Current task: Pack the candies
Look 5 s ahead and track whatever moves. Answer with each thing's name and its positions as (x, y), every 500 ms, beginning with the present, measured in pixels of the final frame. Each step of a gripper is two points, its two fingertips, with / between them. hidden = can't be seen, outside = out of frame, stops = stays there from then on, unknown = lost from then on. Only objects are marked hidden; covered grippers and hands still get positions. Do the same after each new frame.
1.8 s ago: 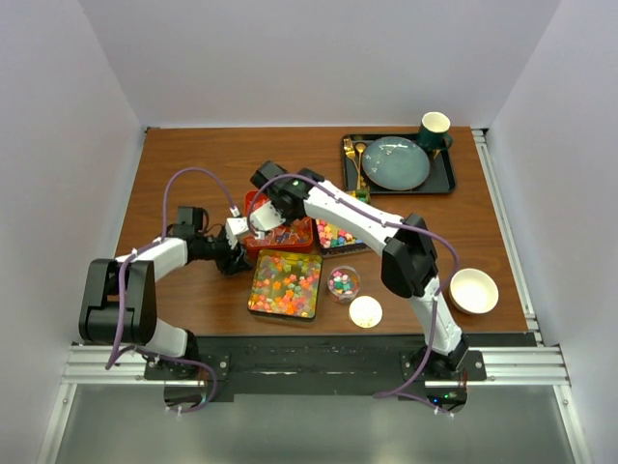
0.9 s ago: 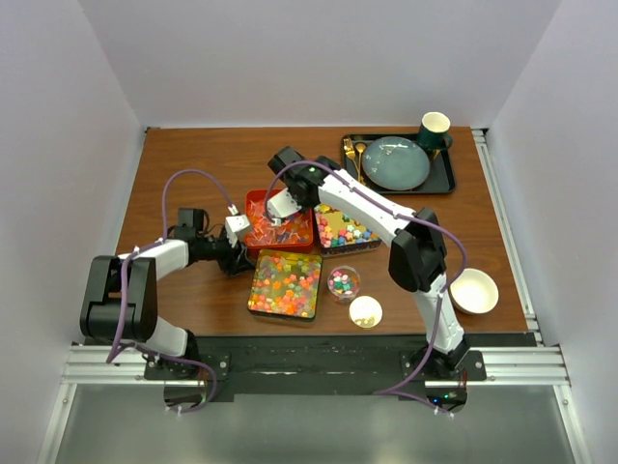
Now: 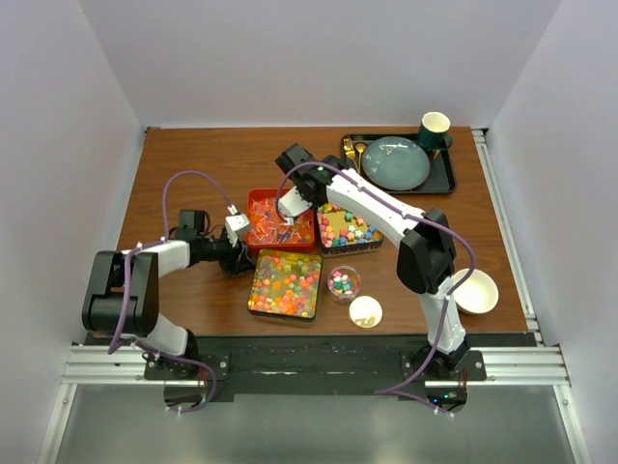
red candy tray: (281, 218) (281, 218) (282, 218) (283, 218) (283, 219) (280, 219) (275, 219) (269, 218) (261, 216) (251, 214) (252, 214)
purple scoop: hidden (309, 192) (310, 195) (312, 201) (304, 210) (293, 216) (282, 221) (273, 224) (266, 225) (261, 224) (292, 216)
robot's left gripper: (251, 256)/(256, 266) (252, 256)/(257, 265) (253, 256)/(258, 264) (254, 253)/(260, 261) (255, 252)/(260, 260) (254, 252)/(259, 260) (253, 252)/(258, 259) (251, 248)/(256, 255) (226, 238)/(236, 246) (218, 227)/(228, 237) (216, 207)/(228, 215)
robot's right gripper: (335, 176)/(330, 170) (326, 172)/(320, 167) (326, 175)/(320, 170) (331, 186)/(326, 180) (326, 203)/(322, 197) (318, 209)/(315, 202) (308, 219)/(305, 212) (302, 223)/(301, 217) (289, 225)/(288, 218) (287, 228)/(287, 221) (316, 228)/(316, 221)

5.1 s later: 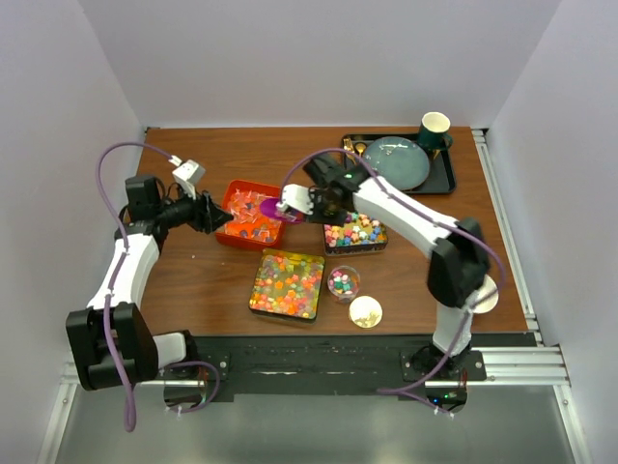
purple scoop: (303, 213) (359, 252) (382, 265) (387, 263) (381, 263) (385, 254) (407, 233) (443, 219) (437, 213) (429, 224) (425, 228)
robot's left gripper: (221, 208)/(232, 215) (247, 217)/(257, 227) (245, 219)/(256, 229) (238, 219)/(250, 228) (236, 219)/(249, 228) (232, 219)/(245, 228) (231, 218)/(246, 229) (251, 239)/(262, 251) (250, 250)/(261, 261) (255, 254)/(265, 263) (257, 256)/(261, 259)
robot's right gripper: (332, 223)/(332, 216) (393, 253)/(392, 244) (426, 265)/(424, 256) (428, 253)/(426, 245) (425, 252)/(421, 244) (420, 244)/(416, 236) (427, 241)/(423, 232) (478, 243)/(484, 237) (447, 238)/(453, 235) (435, 250)/(442, 249) (430, 239)/(453, 233)

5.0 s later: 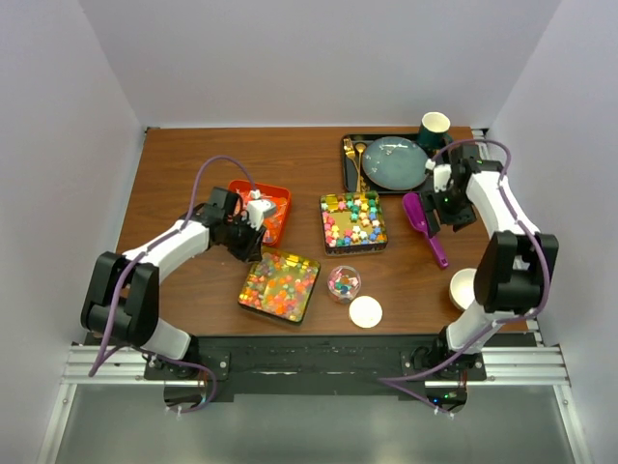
gold tin of gummy candies: (279, 285) (245, 273) (228, 264) stops
robot's left gripper: (256, 255)/(260, 258) (228, 238)/(232, 240) (202, 226)/(214, 230) (195, 218)/(222, 227) (202, 218)/(228, 228) (203, 218)/(230, 227) (202, 218)/(229, 226) (254, 231)/(273, 253) (307, 274)/(319, 304) (326, 277)/(334, 308) (345, 271)/(354, 301)
robot's right gripper: (430, 235)/(452, 230) (406, 254)/(423, 236) (390, 289)/(392, 259) (384, 323)/(373, 290) (371, 321)/(363, 288) (371, 327)/(364, 295) (369, 328)/(364, 295) (377, 324)/(375, 294) (380, 286)/(389, 256) (364, 280)/(373, 252) (366, 289)/(370, 260)

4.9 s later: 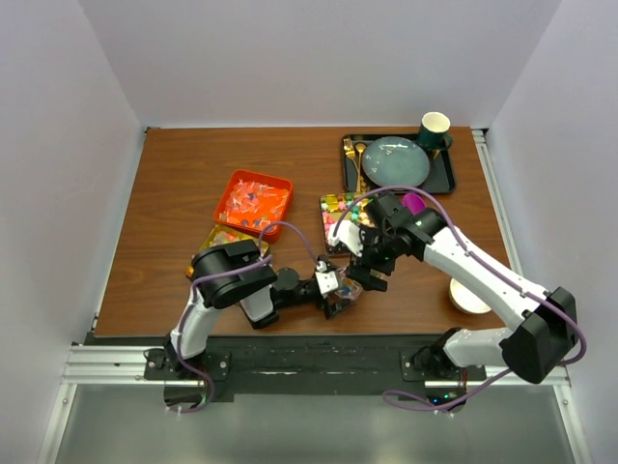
clear candy jar: (346, 285) (343, 286) (342, 287) (342, 287) (343, 287) (347, 286) (359, 283) stops
round gold lid: hidden hidden hidden (344, 282) (346, 283) (348, 282) (360, 280) stops
robot's right gripper: (365, 287)/(370, 257) (361, 292)/(362, 264) (349, 294)/(349, 266) (349, 297)/(349, 269) (356, 301)/(359, 269) (378, 291)/(386, 259) (356, 275)/(364, 251) (355, 277)/(364, 255) (353, 268)/(362, 246) (360, 262)/(368, 232) (371, 288)/(361, 257)

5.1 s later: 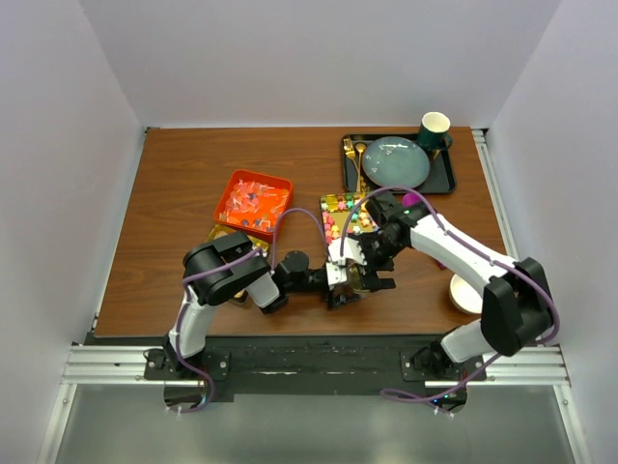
robot's right gripper: (370, 291)/(358, 260) (375, 300)/(363, 269) (383, 300)/(378, 267) (364, 283)/(361, 253) (365, 288)/(361, 260) (375, 305)/(371, 275) (366, 287)/(368, 257) (360, 287)/(360, 258) (359, 290)/(360, 261) (358, 286)/(360, 257) (366, 291)/(368, 262)

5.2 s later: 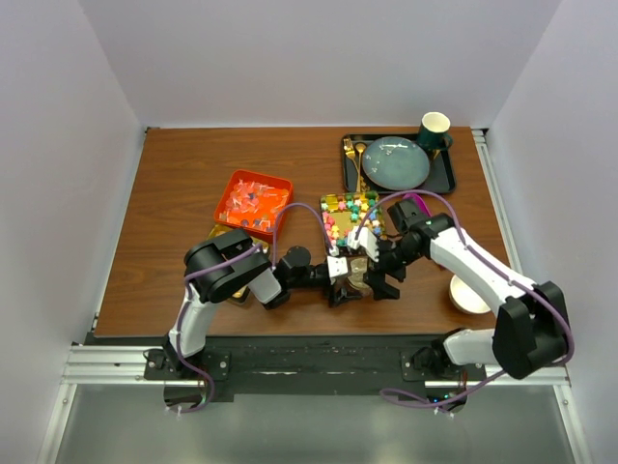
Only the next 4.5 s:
robot's right gripper: (373, 299)/(375, 270) (371, 287)/(376, 259) (365, 279)/(365, 253) (369, 286)/(367, 259) (384, 303)/(383, 276) (369, 276)/(370, 249) (364, 279)/(363, 253) (373, 289)/(372, 262) (391, 312)/(387, 285) (370, 279)/(369, 252)

